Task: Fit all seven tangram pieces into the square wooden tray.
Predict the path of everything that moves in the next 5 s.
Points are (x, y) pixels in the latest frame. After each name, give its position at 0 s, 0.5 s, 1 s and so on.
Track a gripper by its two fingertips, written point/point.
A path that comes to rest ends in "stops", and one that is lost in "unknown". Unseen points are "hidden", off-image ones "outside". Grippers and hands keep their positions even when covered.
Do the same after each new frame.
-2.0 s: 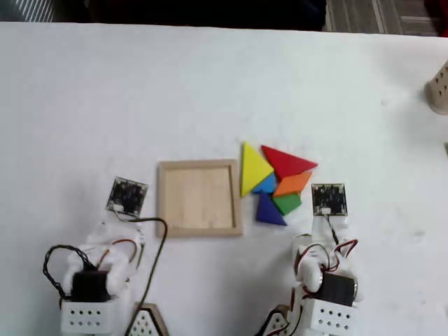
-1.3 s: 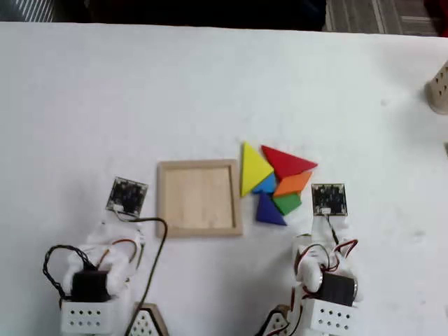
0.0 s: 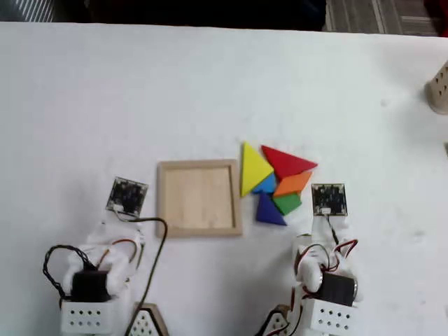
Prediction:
large red triangle: (287, 163) (287, 163) (287, 163) (287, 163) (287, 163) (287, 164) (289, 169) (291, 173) (293, 180) (307, 190) (311, 192)
orange parallelogram: (293, 184) (293, 184) (293, 184) (293, 184) (293, 184) (293, 185) (296, 192) (299, 199) (302, 203) (308, 213) (312, 216)
green square: (286, 201) (286, 201) (286, 201) (286, 201) (286, 201) (287, 202) (288, 206) (290, 210) (292, 214) (298, 223) (300, 225)
left gripper: (134, 228)/(125, 225) (136, 225)/(121, 221) (160, 206)/(113, 204) (148, 203)/(103, 202) (147, 208)/(104, 201) (156, 209)/(105, 200) (159, 210)/(105, 200) (162, 211)/(105, 200) stops
right gripper: (308, 237)/(322, 234) (306, 232)/(329, 232) (296, 225)/(324, 219) (298, 209)/(326, 204) (284, 193)/(310, 178) (275, 179)/(299, 161) (273, 186)/(295, 165) (271, 193)/(292, 169) (272, 196)/(293, 173) (279, 183)/(303, 163) (305, 179)/(330, 163)

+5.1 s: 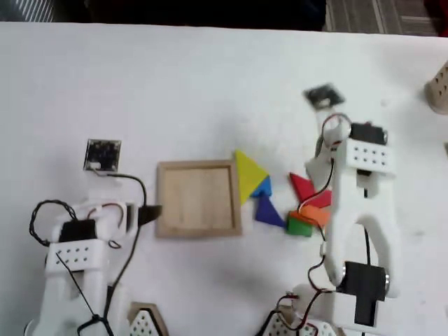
large red triangle: (311, 192) (311, 192) (311, 192) (311, 192) (311, 192) (312, 197) (313, 201) (315, 192) (325, 169) (339, 168) (356, 180)
orange parallelogram: (312, 216) (310, 221) (306, 228) (302, 242) (301, 243) (300, 246) stops
right gripper: (311, 179)/(337, 163) (300, 205)/(326, 188) (300, 214)/(325, 197) (303, 216)/(327, 198) (301, 205)/(325, 187) (306, 211)/(324, 190) (309, 216)/(323, 192) (310, 213)/(326, 186) (315, 186)/(334, 164) (322, 173)/(343, 154) (337, 164)/(359, 151)

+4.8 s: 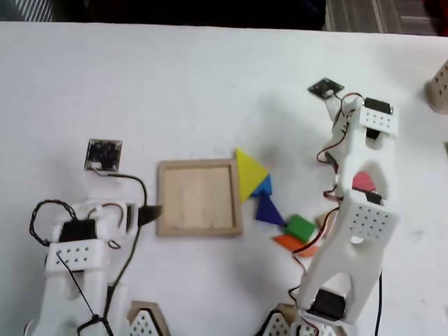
large red triangle: (354, 177) (360, 183) (360, 183) (360, 183) (359, 183) (361, 183) (375, 194) (375, 196) stops
right gripper: (329, 162)/(351, 149) (350, 165)/(370, 155) (357, 192)/(376, 176) (348, 199)/(368, 180) (345, 199)/(364, 179) (346, 197)/(365, 178) (354, 190)/(374, 176) (356, 196)/(376, 180) (367, 204)/(382, 185) (376, 211)/(387, 190) (377, 212)/(387, 191)

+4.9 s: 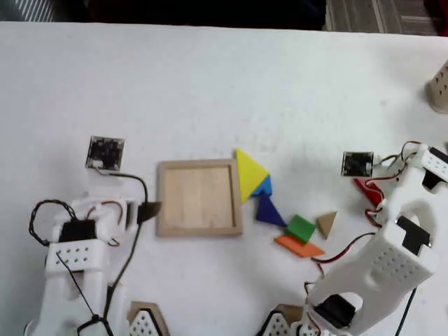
large red triangle: (378, 195) (379, 195) (394, 204) (405, 209) (409, 211) (409, 212) stops
right gripper: (377, 212)/(387, 191) (377, 211)/(388, 190) (380, 205)/(390, 187) (395, 212)/(405, 193) (412, 224)/(421, 203) (414, 230)/(423, 208) (415, 231)/(424, 210) (417, 232)/(425, 211) (416, 231)/(424, 211) (415, 229)/(423, 210) (413, 227)/(421, 208)

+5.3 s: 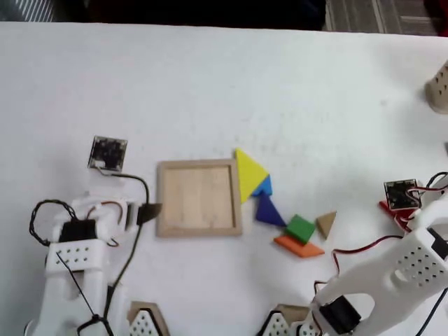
large red triangle: (405, 213) (404, 209) (395, 207) (355, 218) (355, 218) (354, 219) (352, 220) (346, 216) (339, 200) hidden hidden
small tan triangle: (326, 223) (326, 223) (326, 223) (324, 225) (324, 225) (324, 225) (321, 222) (307, 208) (297, 198) stops
right gripper: (412, 225)/(419, 207) (407, 217)/(416, 202) (397, 207)/(407, 192) (390, 201)/(401, 183) (370, 202)/(384, 190) (361, 223)/(373, 203) (353, 239)/(364, 214) (352, 238)/(362, 219) (351, 237)/(363, 218) (337, 227)/(356, 210) (321, 215)/(348, 201)

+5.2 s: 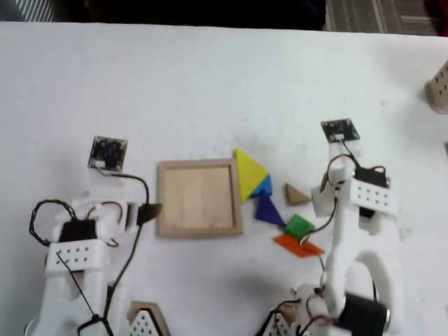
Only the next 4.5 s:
right gripper: (314, 210)/(344, 197) (313, 199)/(346, 193) (313, 193)/(350, 192) (306, 192)/(347, 195) (303, 192)/(345, 195) (307, 189)/(346, 194) (308, 195)/(345, 195) stops

